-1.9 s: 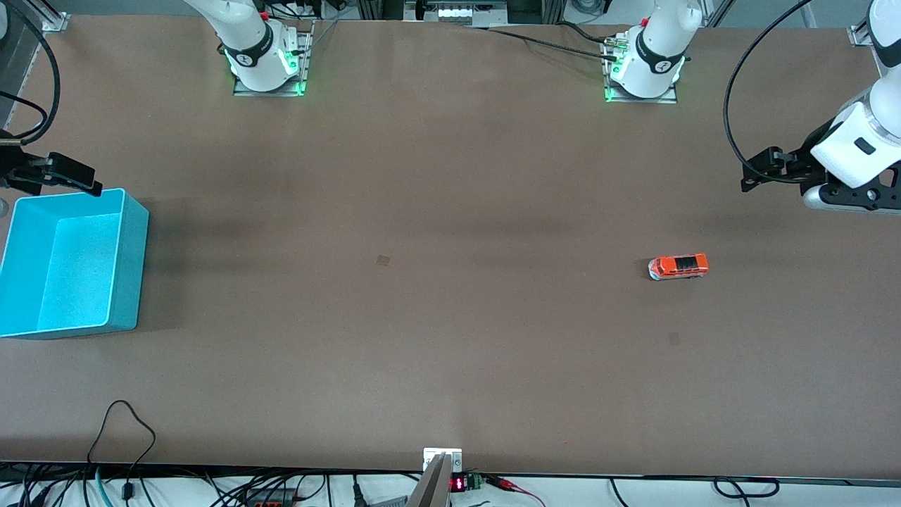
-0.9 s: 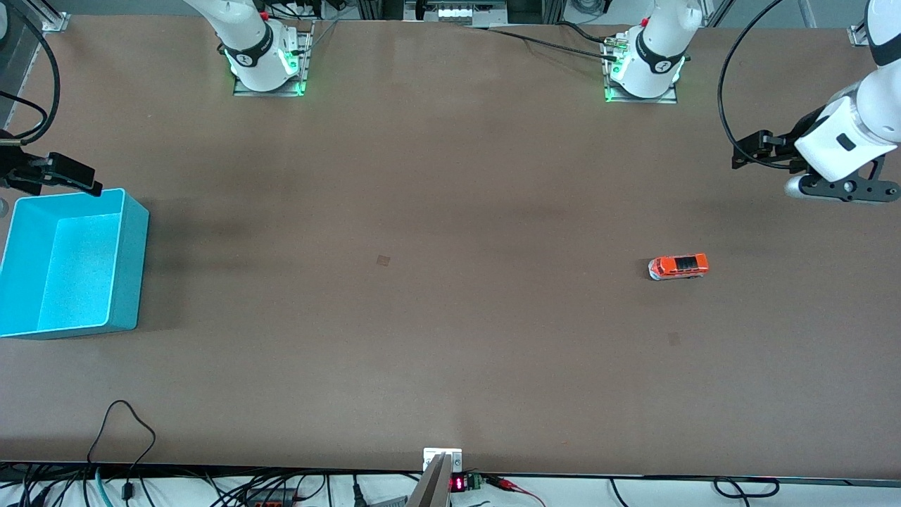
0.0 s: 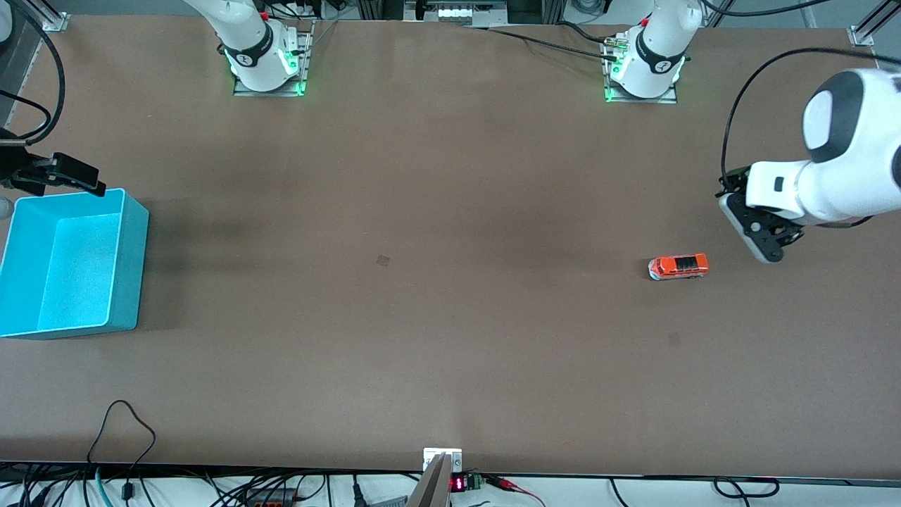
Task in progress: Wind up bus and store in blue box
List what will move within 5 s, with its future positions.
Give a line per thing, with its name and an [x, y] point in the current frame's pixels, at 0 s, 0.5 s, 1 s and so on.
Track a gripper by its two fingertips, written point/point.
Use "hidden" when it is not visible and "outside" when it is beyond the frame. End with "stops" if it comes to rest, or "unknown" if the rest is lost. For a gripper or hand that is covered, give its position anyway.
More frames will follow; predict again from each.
orange toy bus: [679, 266] [679, 266] [679, 266] [679, 266] [679, 266] [691, 266] [724, 266] [744, 266] [733, 265] [658, 263] [523, 257]
robot's left gripper: [722, 193]/[750, 230] [698, 231]/[710, 269] [681, 245]/[688, 280] [679, 256]/[683, 275] [679, 257]/[682, 274] [690, 256]/[692, 274] [727, 254]/[730, 272] [758, 257]/[760, 274] [765, 248]/[770, 279] [772, 217]/[785, 255] [775, 188]/[797, 224]
robot's right gripper: [50, 195]/[104, 195] [57, 198]/[111, 198] [69, 202]/[121, 201] [78, 205]/[129, 203] [85, 204]/[136, 202] [92, 205]/[142, 204] [94, 203]/[144, 201] stops

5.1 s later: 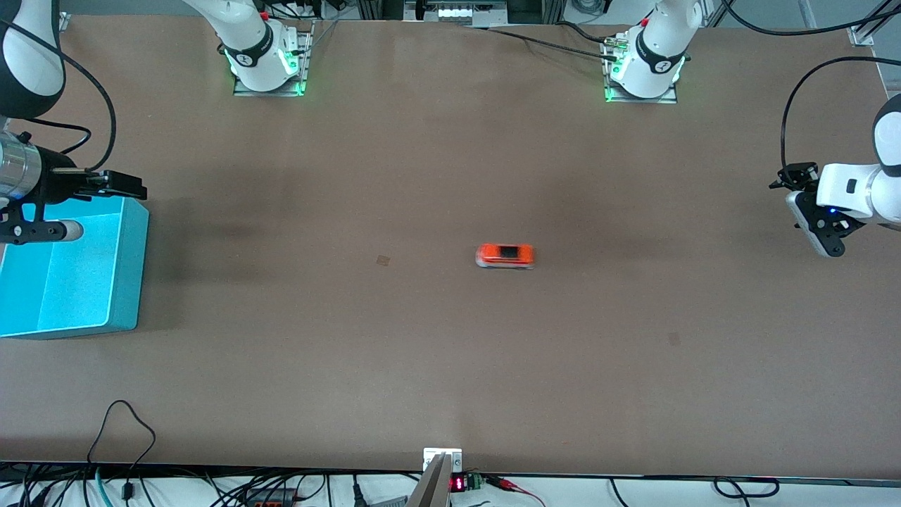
orange toy bus: [505, 256] [328, 248] [180, 241] [167, 239] stops
robot's left gripper: [774, 186]/[797, 222] [767, 173]/[800, 204] [750, 161]/[794, 180] [751, 165]/[803, 177] [755, 178]/[812, 183] [744, 189]/[801, 189] [732, 180]/[789, 181] [728, 179]/[784, 180] stops
robot's right gripper: [96, 199]/[145, 197] [96, 199]/[145, 197] [96, 198]/[146, 196] [98, 198]/[147, 197] [117, 197]/[164, 194] [133, 203]/[175, 196] [134, 217]/[167, 194] [136, 241]/[157, 208] [153, 247]/[162, 212] [160, 248]/[166, 214] [166, 254]/[171, 221]

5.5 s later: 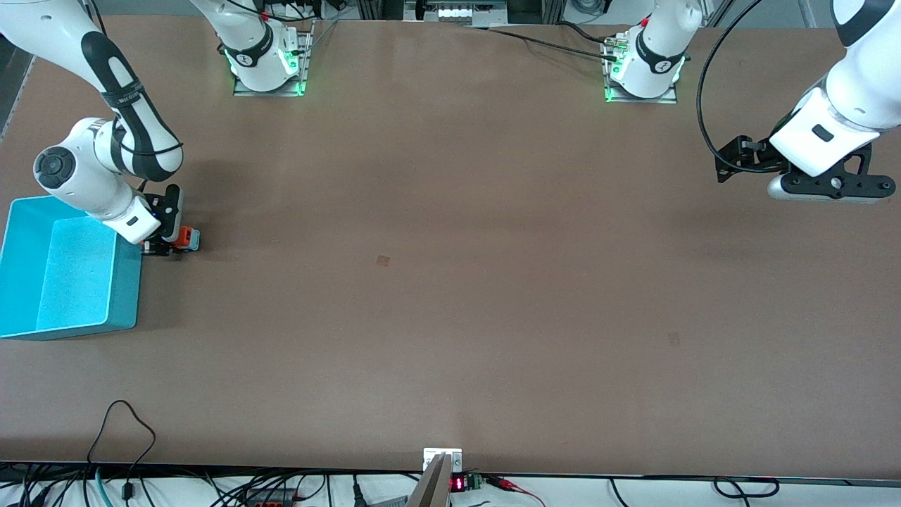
orange toy bus: [170, 239] [173, 244] [138, 241] [78, 231] [64, 236] [75, 243] stops
robot's right gripper: [178, 252]/[181, 234] [180, 262]/[188, 243] [143, 251]/[164, 237] [68, 241]/[92, 235] [64, 249]/[87, 246] [79, 253]/[99, 250] [77, 255]/[98, 252] [56, 258]/[93, 253] [31, 259]/[71, 250] [20, 245]/[66, 233] [35, 206]/[85, 198]

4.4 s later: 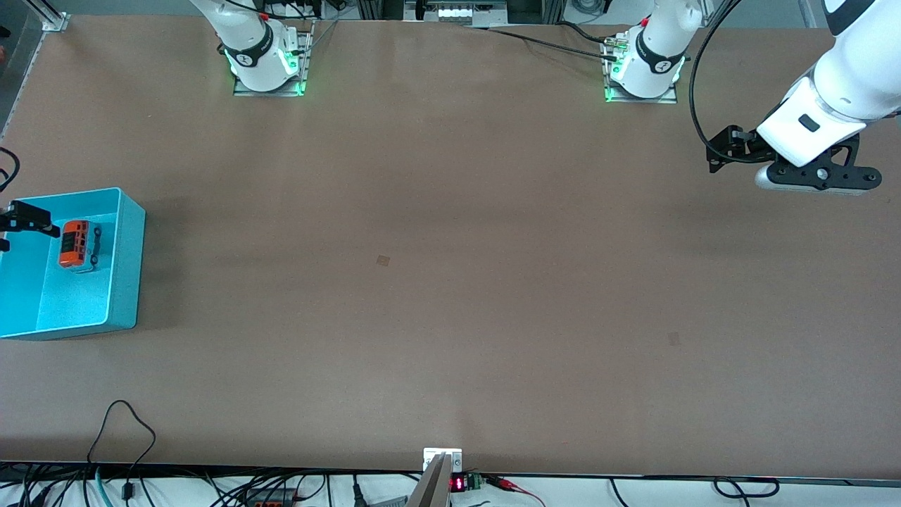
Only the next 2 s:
robot's right gripper: [18, 249]/[63, 236] [34, 212]/[82, 204] [39, 173]/[93, 165] [51, 169]/[107, 159] [55, 168]/[111, 159]

